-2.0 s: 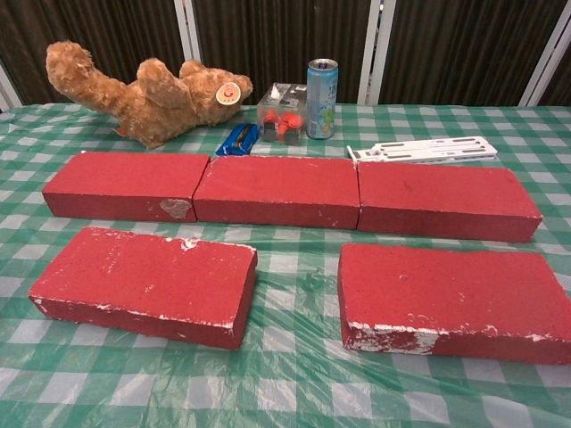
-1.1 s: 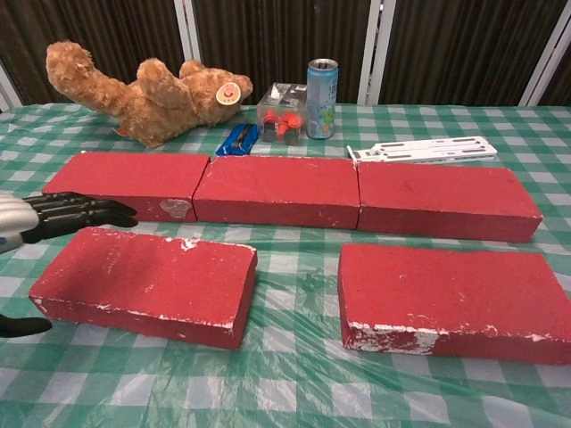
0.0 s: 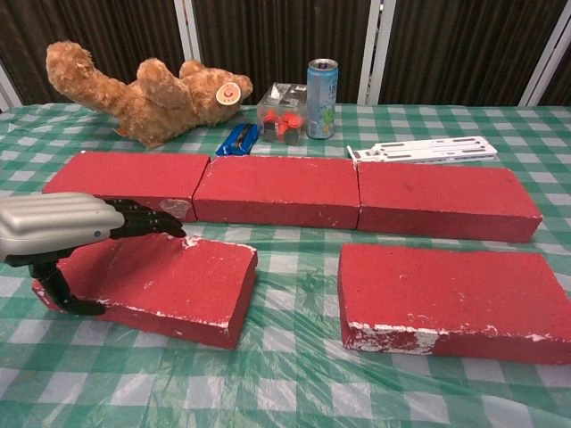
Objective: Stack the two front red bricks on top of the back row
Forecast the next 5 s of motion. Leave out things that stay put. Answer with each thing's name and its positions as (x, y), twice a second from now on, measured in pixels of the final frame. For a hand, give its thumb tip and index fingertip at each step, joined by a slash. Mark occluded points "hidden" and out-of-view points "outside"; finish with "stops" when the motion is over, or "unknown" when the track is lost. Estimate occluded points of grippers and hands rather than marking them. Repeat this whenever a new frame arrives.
red brick with chipped edges: (148, 283) (149, 281) (142, 281) (132, 260) (158, 169) (198, 143) (198, 153) (192, 159) (193, 162) stops
left robot hand: (104, 309)/(185, 235) (97, 310)/(181, 238) (91, 311)/(174, 235) (78, 294)/(162, 208) (117, 200)/(184, 119) (169, 167)/(219, 105) (169, 177)/(219, 117) (164, 181)/(214, 123) (164, 182)/(214, 128) (166, 185)/(218, 133) (131, 188)/(187, 123)

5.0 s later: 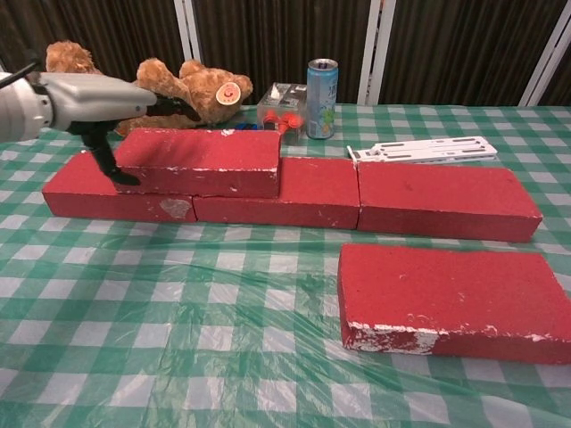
red brick with large white patch: (460, 302) (460, 302) (460, 302) (460, 301) (462, 297) (463, 223) (433, 120) (409, 139) (395, 150) (384, 158) (379, 165)
left robot hand: (139, 183)/(199, 119) (9, 258)/(15, 175) outside outside outside outside outside outside outside outside outside
right robot hand: outside (567, 346)/(489, 204) (498, 354)/(438, 235) (479, 354)/(426, 246) (480, 346)/(431, 243) (483, 271)/(436, 170) (449, 156)/(417, 76) (422, 168)/(401, 102) (405, 179)/(385, 114) (395, 187)/(374, 122) (390, 194)/(369, 128)

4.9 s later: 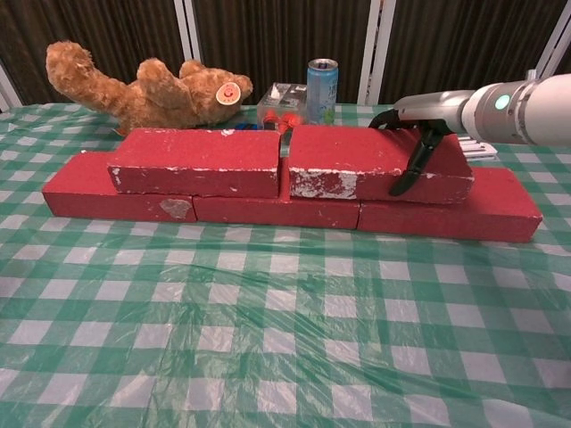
red brick with large white patch: (379, 164) (375, 168) (373, 169) (375, 171) (376, 172) (379, 172) (379, 172) (377, 172) (364, 173) (357, 173) (357, 173)
right robot hand: (391, 193)/(369, 128) (385, 197)/(364, 132) (385, 200)/(362, 134) (386, 201)/(364, 136) (397, 193)/(378, 130) (471, 167)/(446, 101) (550, 203)/(514, 145) (498, 226)/(464, 171) (491, 220)/(458, 162) (494, 226)/(446, 153) (459, 250)/(399, 164)

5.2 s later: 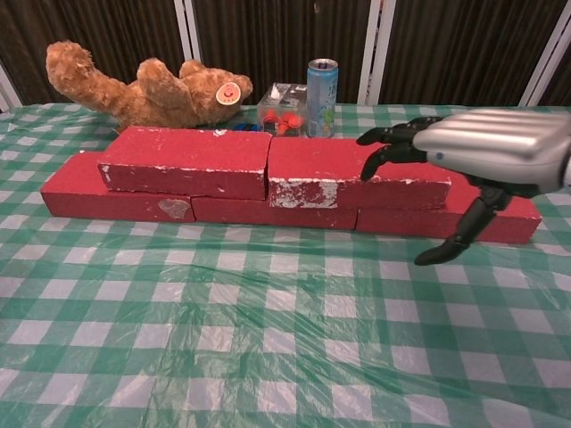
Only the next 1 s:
right robot hand: (416, 262)/(363, 179) (356, 260)/(321, 191) (339, 256)/(310, 187)

